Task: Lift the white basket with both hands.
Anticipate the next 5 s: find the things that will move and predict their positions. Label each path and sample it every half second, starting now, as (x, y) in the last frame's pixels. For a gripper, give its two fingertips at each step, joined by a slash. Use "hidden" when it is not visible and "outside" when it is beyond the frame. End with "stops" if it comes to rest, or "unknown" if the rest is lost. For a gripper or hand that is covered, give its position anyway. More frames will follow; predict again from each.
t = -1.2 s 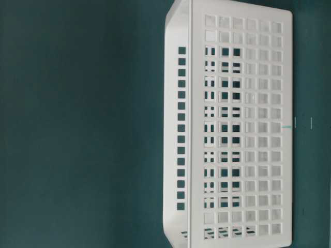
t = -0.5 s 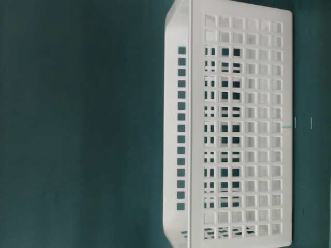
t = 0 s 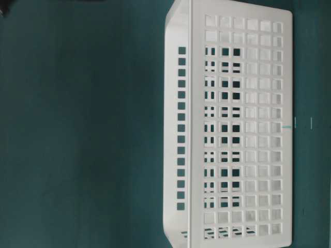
white perforated plastic basket: (228, 126) (228, 126) (228, 126) (228, 126) (228, 126) (228, 126) (227, 126) (212, 124) (205, 124) (232, 128) (255, 128)
left gripper: outside outside outside (156, 228)/(154, 226) (201, 214)/(199, 212) (220, 213)/(218, 211) (227, 230)/(217, 222) (211, 231)/(200, 223) (202, 234)/(189, 228) (220, 247)/(204, 245) outside
right gripper: outside outside outside (169, 33)/(168, 36) (195, 41)/(194, 43) (214, 36)/(212, 38) (222, 26)/(212, 32) (209, 20)/(196, 27) (200, 13)/(186, 19) (220, 3)/(207, 5) (235, 0)/(220, 0)

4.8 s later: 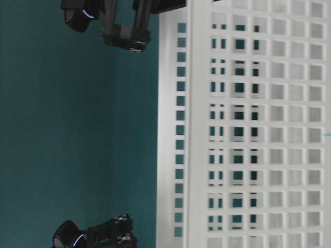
white perforated plastic basket: (248, 131) (263, 125) (266, 128) (267, 128) (267, 127) (268, 125) stops
right gripper: (235, 0)/(220, 0) outside outside outside outside outside outside (38, 42)/(89, 12) outside outside outside

